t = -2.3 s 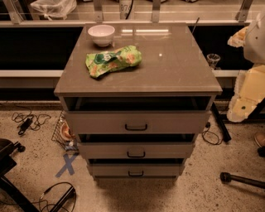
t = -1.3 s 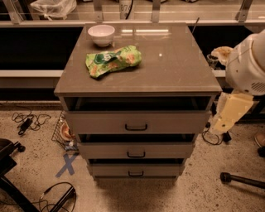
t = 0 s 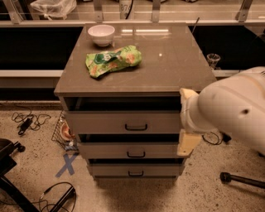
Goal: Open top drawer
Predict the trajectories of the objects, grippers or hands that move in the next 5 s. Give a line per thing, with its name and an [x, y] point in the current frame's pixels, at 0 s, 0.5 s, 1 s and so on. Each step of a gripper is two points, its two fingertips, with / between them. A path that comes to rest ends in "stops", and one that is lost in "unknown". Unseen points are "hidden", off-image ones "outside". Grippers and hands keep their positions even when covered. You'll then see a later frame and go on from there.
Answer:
robot gripper: [182, 90]/[182, 154] [178, 95]/[180, 153] [178, 96]/[181, 149] [176, 99]/[179, 150] [174, 103]/[177, 152] [171, 107]/[173, 151] [168, 116]/[169, 141] [166, 123]/[167, 131] stops

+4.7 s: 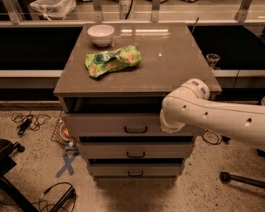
grey top drawer with black handle: [137, 115] [137, 115] [137, 115] [137, 115] [137, 115] [137, 115] [137, 115] [137, 118] stops
robot gripper: [166, 123]/[166, 131] [166, 123]/[166, 131] [166, 123]/[166, 131] [166, 121]/[166, 134] [166, 114]/[166, 142] [165, 106]/[167, 150] [165, 108]/[166, 148] [166, 122]/[167, 139] [166, 128]/[167, 135] stops

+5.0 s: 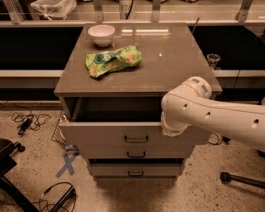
grey top drawer with black handle: [137, 121] [137, 121] [137, 121] [137, 120] [137, 120] [137, 120] [137, 120] [137, 125] [137, 125] [137, 129] [137, 133]
robot gripper: [167, 127]/[168, 135] [167, 127]/[168, 135] [167, 127]/[168, 135] [167, 122]/[168, 140] [167, 107]/[170, 157] [167, 107]/[170, 157] [165, 109]/[168, 159] [167, 127]/[169, 156] [169, 138]/[170, 149] [170, 142]/[171, 152] [171, 145]/[173, 155]

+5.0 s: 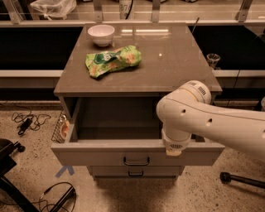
robot gripper: [171, 145]/[173, 155] [172, 146]/[173, 156] [172, 146]/[173, 156] [172, 146]/[173, 156] [172, 146]/[173, 157] [171, 128]/[173, 173] [171, 120]/[174, 180] [179, 116]/[182, 157] [189, 117]/[190, 123] [181, 118]/[183, 123] [175, 123]/[177, 127]

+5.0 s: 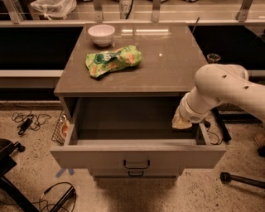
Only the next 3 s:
grey top drawer with black handle: [138, 135] [138, 135] [138, 141] [138, 144] [138, 149] [139, 154] [139, 159]
robot gripper: [175, 123]/[177, 127] [174, 135]/[176, 140] [174, 147]/[176, 152] [171, 153]/[174, 158] [169, 160]/[171, 166] [167, 166]/[169, 174] [165, 173]/[166, 182]

